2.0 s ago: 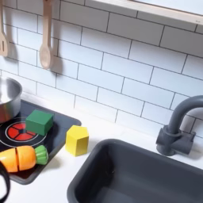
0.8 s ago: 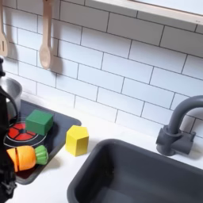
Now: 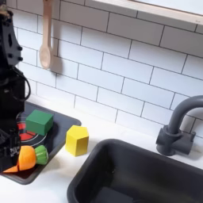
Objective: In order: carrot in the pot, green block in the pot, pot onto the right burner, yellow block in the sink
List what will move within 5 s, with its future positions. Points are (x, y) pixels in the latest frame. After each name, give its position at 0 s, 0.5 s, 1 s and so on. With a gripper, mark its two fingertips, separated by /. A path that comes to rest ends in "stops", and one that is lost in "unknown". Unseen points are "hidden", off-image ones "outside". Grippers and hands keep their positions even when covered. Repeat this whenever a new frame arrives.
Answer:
orange toy carrot: (21, 159) (21, 159) (21, 159) (21, 159) (21, 159) (21, 159) (21, 160) (22, 162) stops
gripper: outside/(7, 165) outside/(6, 164) outside/(3, 161) outside/(2, 164) outside/(5, 166) (7, 144)/(14, 165) (16, 146)/(23, 166) (17, 148)/(25, 168) (16, 148)/(24, 168) (17, 157)/(26, 178) (18, 159)/(26, 177)

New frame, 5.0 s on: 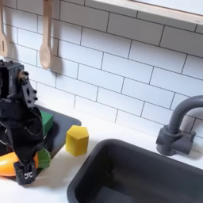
orange toy carrot: (23, 162) (20, 161) (11, 142) (4, 110) hidden hidden hidden hidden hidden hidden hidden
gripper: (18, 159)/(26, 177) (18, 161)/(25, 175) outside/(5, 153) outside outside outside outside outside outside outside outside

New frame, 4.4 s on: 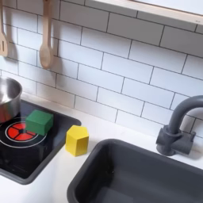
gripper: outside outside outside outside outside outside outside/(10, 88) (6, 88)/(25, 99) (20, 97)/(38, 108) (28, 101)/(47, 112) (28, 104)/(48, 113)

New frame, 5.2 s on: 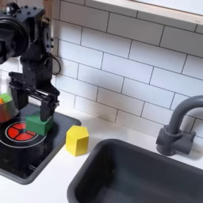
gripper: (25, 104)/(46, 114) (22, 104)/(43, 114) (21, 112)/(42, 121) (21, 114)/(43, 121) (22, 112)/(45, 119) (24, 112)/(46, 119) (24, 112)/(46, 119) (26, 113)/(47, 120) (26, 113)/(48, 119) (27, 113)/(49, 119) (28, 113)/(50, 119)

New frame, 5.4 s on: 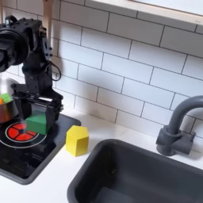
orange toy carrot: (3, 100) (3, 100) (3, 100) (3, 100) (4, 100) (4, 102) (6, 105) (6, 104) (3, 101) (2, 99) (1, 97)
green block: (40, 122) (40, 122) (40, 122) (39, 122) (39, 122) (39, 123) (42, 124) (41, 123) (40, 120) (38, 115) (36, 108)
gripper: (29, 114)/(50, 120) (30, 112)/(52, 118) (30, 111)/(51, 117) (29, 115)/(50, 121) (28, 114)/(49, 121) (31, 117)/(52, 124) (32, 121)/(53, 128) (34, 122)/(50, 127) (34, 121)/(51, 126) (34, 114)/(51, 119) (31, 106)/(47, 111)

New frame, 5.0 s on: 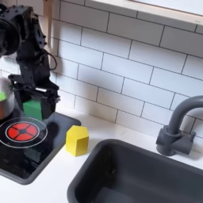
green block: (36, 108) (20, 98) (7, 94) (0, 89) hidden hidden hidden hidden hidden hidden hidden
gripper: (31, 106)/(47, 111) (18, 96)/(34, 101) (1, 88)/(19, 93) outside/(8, 89) outside/(2, 89) outside outside outside outside outside outside/(4, 88)

